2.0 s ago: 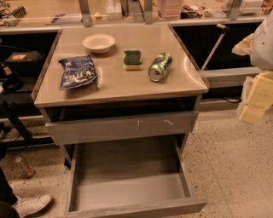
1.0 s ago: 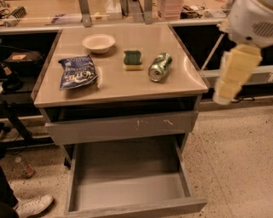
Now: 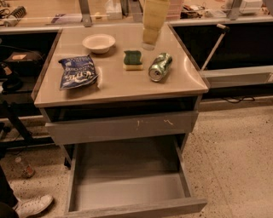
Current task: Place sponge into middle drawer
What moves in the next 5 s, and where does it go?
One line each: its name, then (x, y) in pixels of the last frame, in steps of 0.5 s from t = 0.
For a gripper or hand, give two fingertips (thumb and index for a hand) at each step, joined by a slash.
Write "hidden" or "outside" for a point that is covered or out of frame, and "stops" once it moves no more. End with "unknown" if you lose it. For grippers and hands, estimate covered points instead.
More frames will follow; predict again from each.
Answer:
robot gripper: (148, 49)/(150, 41) (143, 48)/(146, 40) (134, 45)/(136, 37) (122, 40)/(125, 32) (119, 38)/(122, 31) (115, 44)/(117, 34) (113, 46)/(115, 35) (121, 48)/(123, 37) (136, 50)/(138, 40) (135, 52)/(136, 41) (131, 58)/(132, 46)
human hand: outside outside outside outside outside (1, 149)/(17, 144) (9, 162)/(29, 158) (17, 172)/(37, 170) outside (3, 156)/(19, 148) (6, 161)/(28, 150)

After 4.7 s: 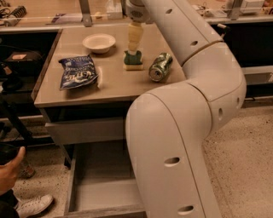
robot gripper: (132, 54)/(134, 43) (130, 60)/(132, 48) (130, 66)/(132, 52) (132, 69)/(133, 54) (134, 71)/(135, 55) (134, 72)/(135, 56) (134, 74)/(135, 57) (134, 75)/(133, 57) (134, 71)/(132, 53) (136, 71)/(135, 53) (139, 71)/(137, 53)
human hand: (4, 158)/(23, 148) (7, 162)/(31, 151) (11, 165)/(36, 153) (14, 165)/(39, 153) (16, 164)/(40, 153) (18, 162)/(40, 154) (15, 153)/(34, 148) (9, 145)/(26, 142) (4, 132)/(21, 132) (4, 132)/(21, 133) (5, 128)/(21, 129)

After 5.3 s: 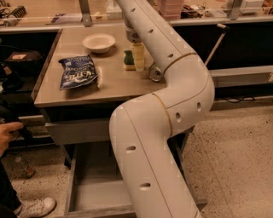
green and yellow sponge: (133, 60) (133, 60) (133, 60) (133, 60) (133, 61) (134, 62) (136, 64) (134, 60) (134, 56) (134, 52) (134, 48)
robot gripper: (140, 71)/(138, 54) (138, 73)/(136, 55) (135, 76)/(133, 57) (133, 77)/(131, 58) (133, 76)/(131, 59) (133, 75)/(131, 62) (132, 74)/(132, 65) (130, 70)/(130, 62) (129, 66)/(129, 59) (128, 62)/(129, 55) (128, 57)/(128, 51)

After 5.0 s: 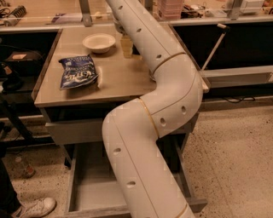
green and yellow sponge: (134, 48) (137, 45) (137, 39) (136, 35) (138, 34) (136, 30) (135, 27) (138, 34) (140, 40) (142, 48) (141, 58)
robot gripper: (128, 57)/(128, 51) (131, 56)/(131, 49) (130, 50)/(131, 43) (129, 46)/(130, 39) (131, 46)/(132, 39) (128, 42)/(129, 35) (125, 38)/(126, 32) (127, 45)/(129, 38) (129, 51)/(131, 44) (129, 59)/(131, 52) (126, 69)/(129, 62)

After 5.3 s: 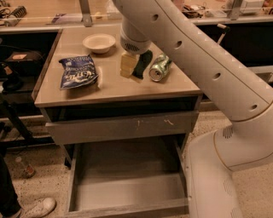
green and yellow sponge: (140, 65) (142, 80) (144, 95) (144, 107) (140, 111) (136, 123) (132, 148) (132, 153) (131, 167) (130, 172) (128, 180)
robot gripper: (125, 76)/(128, 68) (125, 91)/(128, 83) (126, 105)/(129, 97) (124, 116)/(127, 108) (120, 119)/(123, 111) (116, 130)/(120, 123) (113, 153)/(117, 147) (113, 158)/(118, 152) (113, 172)/(117, 166) (112, 175)/(117, 170) (111, 182)/(115, 177)

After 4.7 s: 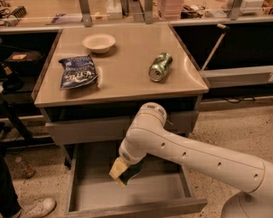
green and yellow sponge: (129, 174) (127, 183) (125, 186) (124, 186) (123, 182) (124, 179) (126, 178) (128, 182) (128, 182) (129, 183) (130, 183)
robot gripper: (112, 177)/(116, 172) (111, 185)/(115, 180) (109, 188)/(113, 183) (109, 186)/(116, 182) (110, 181)/(125, 179) (111, 176)/(132, 176) (114, 174)/(135, 175) (116, 177)/(137, 178) (116, 177)/(137, 178) (114, 177)/(142, 177) (112, 177)/(146, 175)
human hand: outside outside outside outside outside (1, 190)/(5, 196) (0, 206)/(4, 202) (0, 198)/(6, 192) outside outside outside

